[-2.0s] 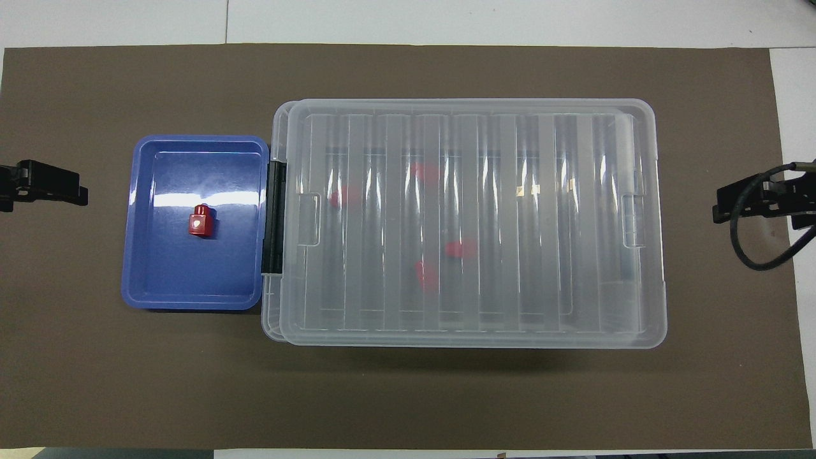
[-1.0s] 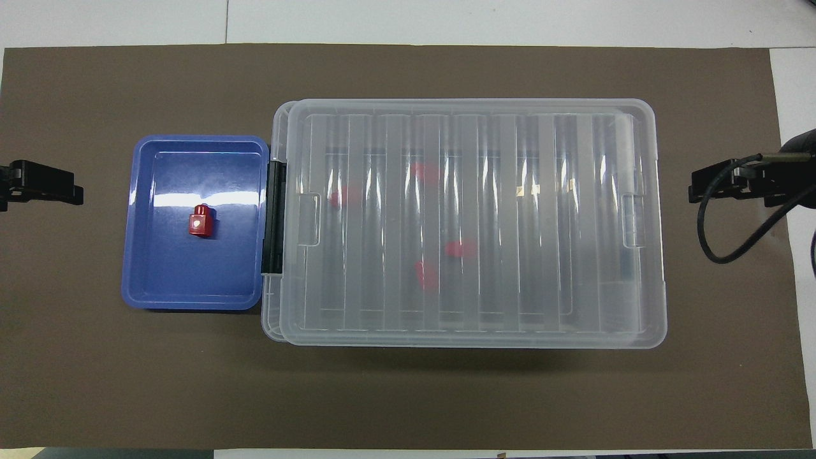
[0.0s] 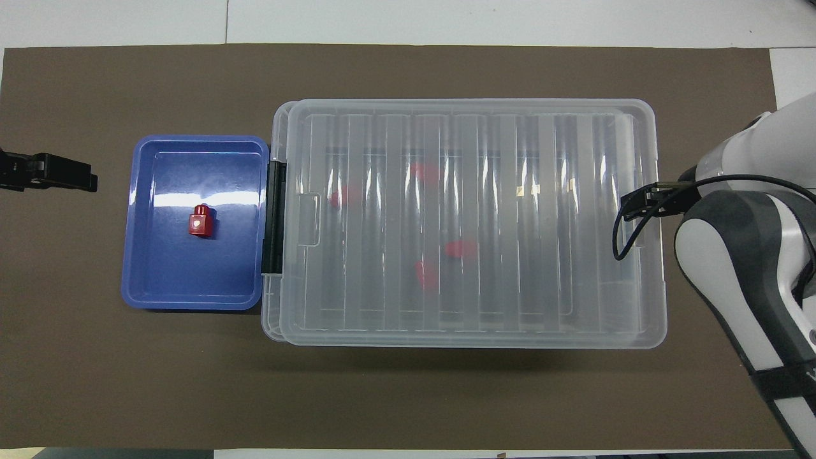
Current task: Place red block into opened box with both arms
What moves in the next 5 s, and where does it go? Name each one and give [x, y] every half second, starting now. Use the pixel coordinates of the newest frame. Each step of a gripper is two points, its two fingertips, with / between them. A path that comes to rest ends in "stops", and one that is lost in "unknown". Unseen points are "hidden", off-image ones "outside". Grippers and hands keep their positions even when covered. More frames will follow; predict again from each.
red block: [200, 221] [200, 221] [200, 221] [200, 221] [200, 220] [191, 215] [164, 201] [178, 201] [283, 223] [341, 235] [350, 240]
clear ribbed plastic lid: [472, 223] [478, 223] [511, 225] [541, 226] [567, 227] [582, 227] [592, 228] stops
robot's left gripper: [85, 180]/[15, 180] [145, 187]/[86, 185] [188, 204]/[138, 201] [208, 220]/[162, 218] [216, 222]/[179, 220] [202, 214]/[186, 214] [160, 200]/[140, 200] [180, 201]/[158, 200] [307, 227]/[285, 227] [350, 231]/[331, 232] [355, 237]/[338, 238]
robot's right gripper: [685, 216]/[630, 215] [694, 228]/[640, 225] [738, 228]/[685, 228] [772, 227]/[717, 231] [791, 225]/[736, 232] [811, 226]/[754, 235] outside/[767, 238] outside/[766, 233] outside/[774, 208] outside/[769, 217] outside/[759, 218]

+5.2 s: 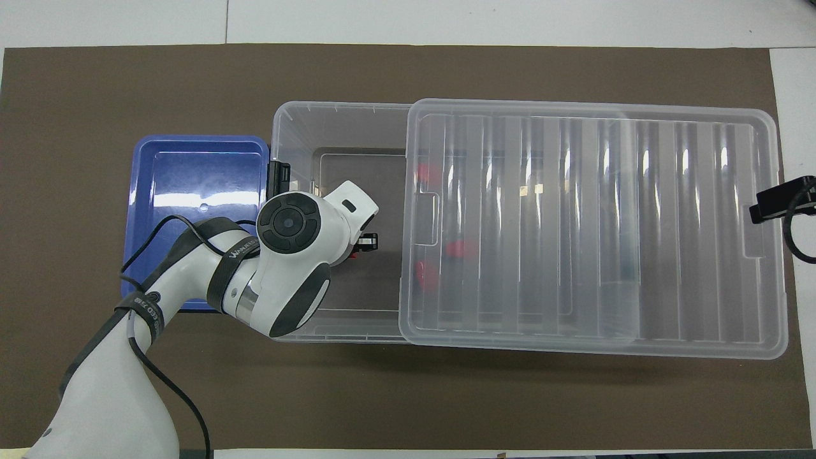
clear ribbed plastic lid: [593, 228] [593, 228] [593, 228] [593, 228] [593, 228] [593, 228] [593, 228] [593, 228] [576, 227] [535, 224] [497, 223]
robot's left gripper: [354, 242]/[338, 243] [366, 235]/[321, 238] [347, 226]/[293, 230] [261, 204]/[203, 211] [170, 177]/[104, 181] [138, 187]/[69, 189] [131, 193]/[62, 193] stops
robot's right gripper: outside/[759, 213] outside/[754, 210] outside/[753, 210] outside/[753, 211] outside/[751, 214] outside/[772, 215] outside [799, 215]/[799, 216] [769, 213]/[768, 213] [724, 207]/[724, 207] [683, 204]/[683, 204]

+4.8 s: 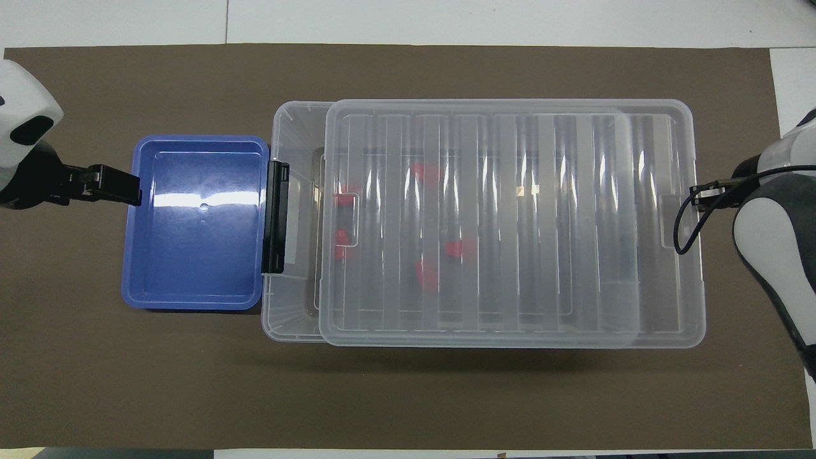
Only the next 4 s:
clear ribbed plastic lid: [511, 223] [481, 222] [474, 223] stops
robot's right gripper: [698, 205]/[698, 205] [668, 204]/[667, 204] [659, 206]/[658, 206] [658, 206]/[657, 206] [684, 209]/[683, 209] [804, 219]/[756, 217] outside/[745, 206] [808, 207]/[736, 205] [808, 206]/[736, 204]

